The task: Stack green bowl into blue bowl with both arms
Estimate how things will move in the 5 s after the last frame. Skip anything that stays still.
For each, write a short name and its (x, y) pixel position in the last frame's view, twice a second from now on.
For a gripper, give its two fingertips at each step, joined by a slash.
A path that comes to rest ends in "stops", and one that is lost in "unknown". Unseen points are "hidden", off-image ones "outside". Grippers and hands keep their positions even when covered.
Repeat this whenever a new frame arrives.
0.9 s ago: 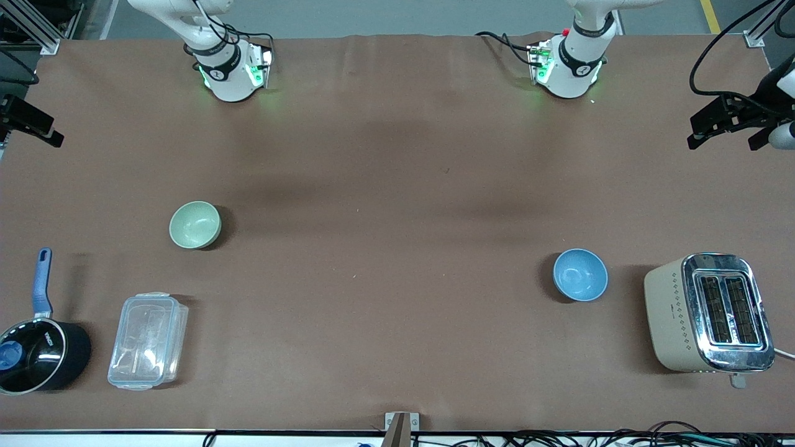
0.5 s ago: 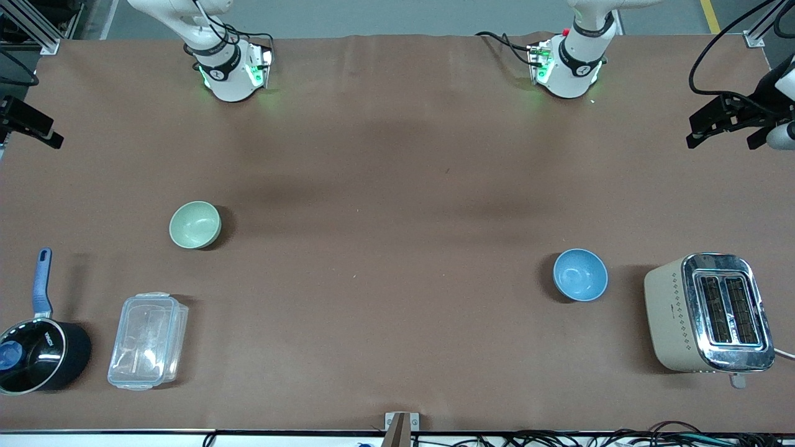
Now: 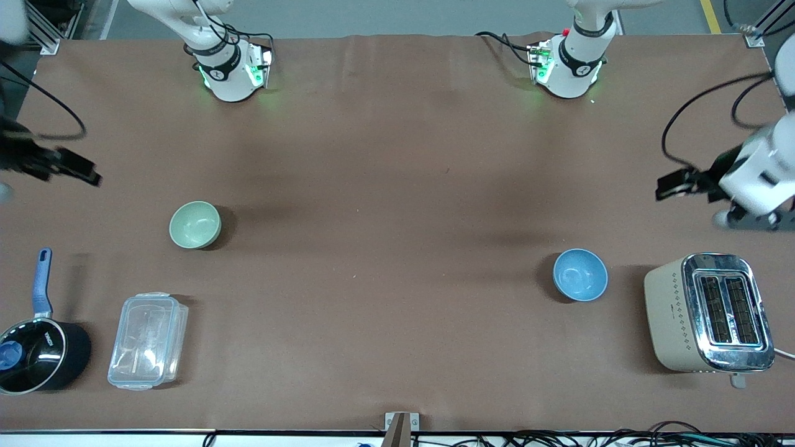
green bowl: (195, 225) (195, 225) (196, 224) (198, 221) (201, 219) (223, 218) (245, 218) (274, 219) (335, 229) (383, 237) (391, 238)
blue bowl: (580, 274) (580, 274) (575, 276) (561, 280) (546, 284) (491, 272) (436, 259) (390, 248) stops
robot's left gripper: (659, 196)/(707, 198) (616, 255)/(655, 257) (591, 277)/(616, 277) (598, 282)/(602, 282) (571, 288)/(573, 288) (455, 259)/(457, 258) (411, 246)/(413, 246) (426, 267)/(452, 260) (551, 267)/(597, 258) (641, 224)/(695, 221) (701, 177)/(757, 179)
robot's right gripper: (52, 177)/(97, 182) (130, 217)/(166, 220) (148, 214)/(180, 215) (168, 222)/(187, 223) (180, 219)/(182, 219) (154, 217)/(156, 217) (188, 222)/(190, 222) (251, 217)/(253, 217) (326, 221)/(328, 222) (361, 231)/(363, 232) (371, 230)/(373, 231)

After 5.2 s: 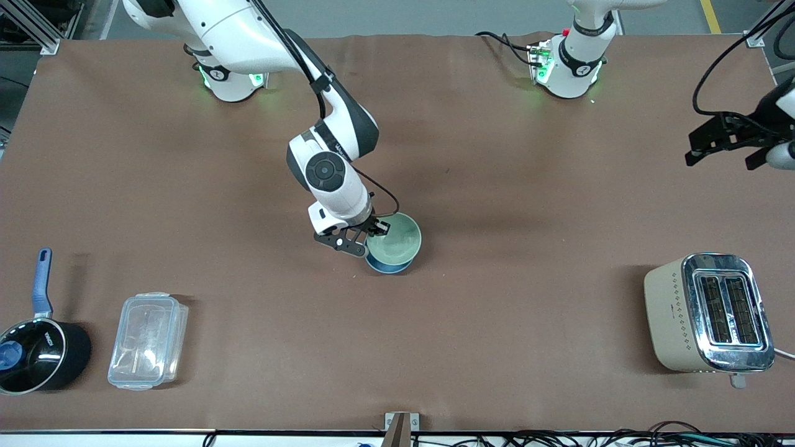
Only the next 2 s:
robot's left gripper: (691, 162)/(746, 166) (687, 150)/(742, 153) (674, 146)/(728, 151) stops
robot's right gripper: (371, 232)/(372, 233) (367, 232)/(375, 235) (342, 233)/(373, 246) (213, 218)/(252, 234) (100, 177)/(145, 191)

